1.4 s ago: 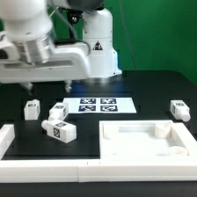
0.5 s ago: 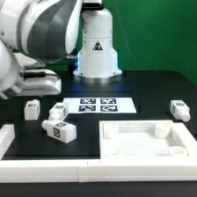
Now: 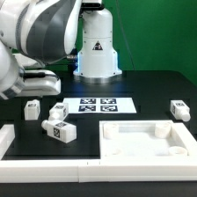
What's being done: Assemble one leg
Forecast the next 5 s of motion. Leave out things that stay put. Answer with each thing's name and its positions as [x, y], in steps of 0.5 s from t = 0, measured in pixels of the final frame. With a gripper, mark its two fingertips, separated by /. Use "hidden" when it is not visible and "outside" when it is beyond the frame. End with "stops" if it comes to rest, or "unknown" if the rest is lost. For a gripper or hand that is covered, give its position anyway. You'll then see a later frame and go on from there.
white table leg with tags: [32, 110] [33, 107] [33, 105] [44, 86] [63, 73] [74, 74] [96, 75] [135, 80] [170, 87] [171, 95] [177, 107]
gripper: [9, 96]/[36, 95] [19, 107]/[43, 106] [24, 108]/[39, 107] [33, 86]/[45, 85] [54, 72]/[66, 71] [76, 70]/[89, 70] [104, 72]/[119, 72] [110, 79]/[125, 79] [160, 84]/[176, 83] [162, 91]/[179, 90] [167, 103]/[184, 103]

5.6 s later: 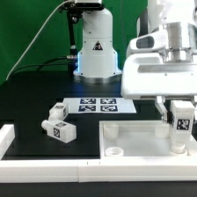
white table leg with tags: [181, 126] [182, 129] [179, 130] [179, 130] [180, 130] [180, 130] [178, 130] [177, 131] [177, 131] stops
gripper: [172, 123]/[188, 123] [172, 126]/[188, 126] [168, 128]/[184, 128] [160, 128]/[193, 128] [158, 116]/[195, 114] [159, 122]/[195, 121] [170, 121]/[188, 122] [170, 121]/[186, 124] [171, 123]/[179, 128] [170, 121]/[187, 131] [160, 119]/[191, 126]

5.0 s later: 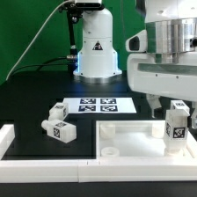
white table leg with tags: [177, 133] [177, 133] [177, 133] [180, 133] [179, 133] [179, 133] [179, 133] [179, 133] [179, 133] [179, 133] [180, 134]
gripper: [160, 119]/[191, 126] [161, 121]/outside [164, 124]/outside [172, 124]/[189, 126] [173, 123]/[183, 128] [169, 122]/[190, 129] [156, 123]/[195, 126] [158, 126]/[193, 123] [161, 125]/[189, 124] [172, 123]/[190, 125] [176, 124]/[187, 129]

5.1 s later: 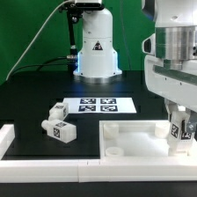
gripper: [177, 124]/[186, 129] [171, 121]/[195, 132] [174, 121]/outside [156, 128]/[194, 128] [166, 128]/[184, 128] [171, 127]/[187, 130] [177, 127]/[185, 132] [168, 124]/[195, 133] [161, 126]/outside [163, 129]/[195, 130] [171, 128]/[188, 131]

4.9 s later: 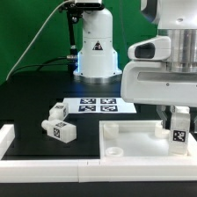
gripper: [171, 129]/[188, 130] [174, 127]/[184, 133] [177, 126]/[187, 134] [168, 127]/outside [163, 130]/outside [173, 130]/[191, 132] [175, 128]/[187, 134] [179, 129]/[183, 134] [171, 127]/outside [165, 129]/outside [160, 131]/outside

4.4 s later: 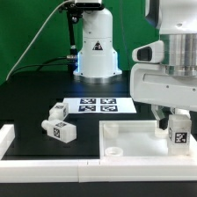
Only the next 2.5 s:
gripper: [167, 129]/outside [160, 131]/outside [171, 131]/[189, 133] [171, 130]/[186, 134] [178, 128]/[181, 134] [178, 129]/[178, 134]

